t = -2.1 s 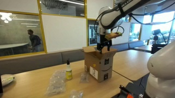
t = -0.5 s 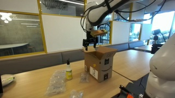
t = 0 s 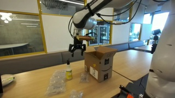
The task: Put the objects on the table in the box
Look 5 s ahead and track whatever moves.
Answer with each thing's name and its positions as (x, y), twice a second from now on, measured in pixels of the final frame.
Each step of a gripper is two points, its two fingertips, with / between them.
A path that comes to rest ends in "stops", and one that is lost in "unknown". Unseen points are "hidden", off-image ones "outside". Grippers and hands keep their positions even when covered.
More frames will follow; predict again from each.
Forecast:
small clear air pillow: (76, 95) (76, 95) (76, 95) (76, 95) (75, 96) (75, 97) (76, 97) (77, 93) (81, 80) (82, 65) (83, 49)
gripper: (82, 55)/(73, 57) (74, 70)/(64, 71) (76, 86)/(65, 87) (78, 95)/(67, 97) outside outside outside outside (80, 84)/(79, 84) (82, 66)/(81, 66) (82, 49)/(81, 49)

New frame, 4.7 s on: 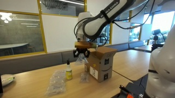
small clear air pillow: (81, 60) (84, 44) (90, 45) (97, 47) (97, 53) hidden hidden hidden hidden hidden hidden
gripper: (81, 61)/(80, 61) (84, 44)/(83, 44) (93, 42)/(92, 42) (97, 46)/(96, 46) (97, 54)/(96, 54) (98, 56)/(93, 55) (99, 53)/(92, 51) (95, 45)/(88, 43) (85, 47)/(76, 47) (80, 60)/(71, 62) (80, 68)/(72, 72)

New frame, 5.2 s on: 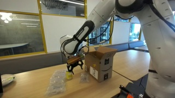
small clear air pillow: (84, 78) (84, 78) (84, 78) (84, 78) (84, 78) (84, 77) (81, 74) (78, 67) (75, 57) (81, 51) (89, 51)
gripper: (81, 69)/(74, 74) (82, 72)/(75, 77) (83, 75)/(76, 79) (85, 76)/(79, 81) (87, 76)/(81, 80) (86, 77)/(82, 80) (84, 75)/(83, 76) (78, 68)/(77, 68) (76, 55)/(74, 55) (82, 47)/(81, 47) (92, 44)/(91, 44)

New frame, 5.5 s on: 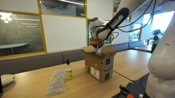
small clear air pillow: (98, 51) (99, 54) hidden hidden hidden hidden hidden hidden hidden hidden hidden
gripper: (99, 49)/(97, 49) (100, 57)/(97, 56) (101, 59)/(94, 58) (96, 54)/(89, 54) (87, 50)/(79, 50) (76, 53)/(67, 53) (67, 63)/(57, 63) (64, 71)/(54, 71) (63, 79)/(53, 81) (64, 84)/(54, 86) (64, 86)/(55, 89)

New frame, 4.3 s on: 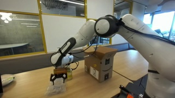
long strip of clear air pillows: (57, 82) (57, 83) (56, 83) (56, 82) (57, 79) (58, 72) (59, 63) (62, 54) (73, 49) (86, 46) (96, 47)
gripper: (63, 83)/(54, 85) (64, 86)/(55, 88) (64, 86)/(55, 88) (61, 87)/(56, 88) (58, 85)/(58, 85) (59, 73)/(59, 73) (57, 61)/(57, 61) (61, 49)/(60, 48) (73, 39)/(72, 39) (88, 37)/(87, 37) (97, 41)/(96, 41)

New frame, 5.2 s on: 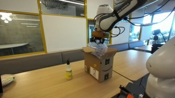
long strip of clear air pillows: (98, 49) (97, 52) (95, 56) stops
gripper: (97, 45)/(97, 45) (97, 52)/(96, 52) (99, 56)/(96, 55) (101, 57)/(94, 55) (101, 53)/(94, 51) (99, 43)/(91, 41) (89, 42)/(79, 40) (77, 50)/(67, 49) (73, 55)/(64, 55) (72, 55)/(64, 55) (72, 58)/(65, 58)

